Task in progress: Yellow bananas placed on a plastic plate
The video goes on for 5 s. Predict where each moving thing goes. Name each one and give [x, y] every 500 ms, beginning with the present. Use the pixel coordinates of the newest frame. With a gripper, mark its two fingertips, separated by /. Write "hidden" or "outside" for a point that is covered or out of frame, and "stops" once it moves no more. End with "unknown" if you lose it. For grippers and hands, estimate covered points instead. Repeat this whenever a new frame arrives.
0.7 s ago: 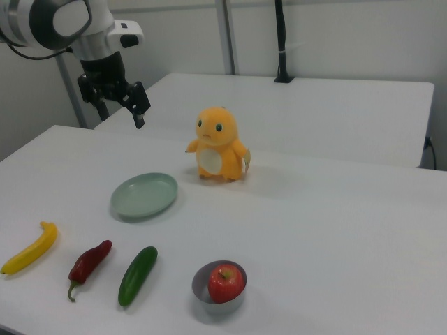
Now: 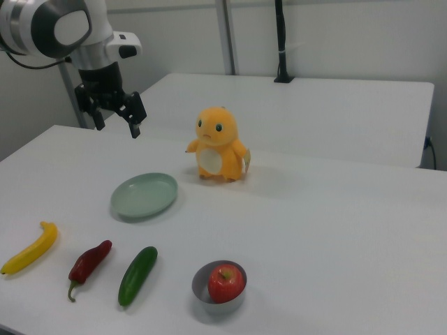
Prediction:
yellow banana: [32, 251] [32, 251] [32, 251] [32, 251] [32, 251] [32, 251] [32, 252] [32, 253] [44, 244] [79, 216] [114, 187]
gripper: [136, 136]/[104, 129] [125, 149]/[92, 143] [101, 172]/[67, 167] [73, 208]/[38, 204] [53, 233]/[18, 232] [48, 242]/[18, 239] [52, 248]/[24, 245] [44, 253]/[35, 252] [45, 249]/[36, 248] [67, 210]/[59, 208] [124, 175]/[115, 174]

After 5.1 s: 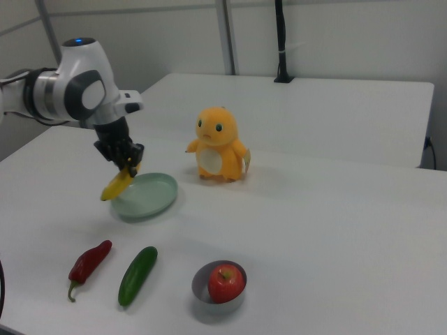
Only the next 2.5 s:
yellow banana: [122, 181] [137, 186] [153, 190] [158, 192] stops
gripper: [133, 175]/[124, 174] [165, 186]/[157, 184] [170, 191]/[162, 190] [175, 190]/[154, 186] [171, 167]/[145, 163] [146, 140]/[118, 133]

